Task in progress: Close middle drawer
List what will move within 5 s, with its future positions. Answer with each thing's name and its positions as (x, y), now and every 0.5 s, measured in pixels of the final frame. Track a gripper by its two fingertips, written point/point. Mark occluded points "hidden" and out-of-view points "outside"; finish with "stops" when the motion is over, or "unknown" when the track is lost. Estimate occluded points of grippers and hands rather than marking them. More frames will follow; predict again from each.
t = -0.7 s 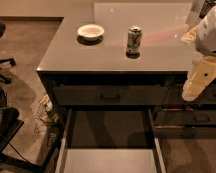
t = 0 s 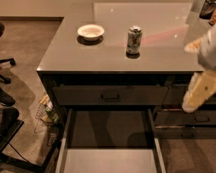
gray drawer with metal handle: (111, 145) (111, 145) (111, 145) (111, 145) (111, 145) (111, 145) (111, 145) (111, 145) (111, 145) (111, 144) (111, 140)
robot gripper: (185, 49)/(187, 110) (188, 89)/(183, 139) (190, 128)/(179, 169) (185, 141)/(178, 168) (180, 155)/(176, 167) (177, 168)/(176, 170) outside outside outside outside outside

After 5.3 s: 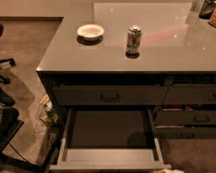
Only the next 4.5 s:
gray drawer with metal handle: (110, 137) (110, 121) (110, 120) (110, 117) (110, 113) (110, 110) (110, 106) stops
robot gripper: (148, 172)/(147, 172) (145, 159)/(144, 161) (144, 156)/(143, 158) (145, 149)/(145, 151) (147, 142)/(146, 144) (149, 133)/(149, 135) (150, 125)/(150, 127) (150, 123)/(150, 125) (147, 123)/(146, 125) (144, 122)/(144, 124)

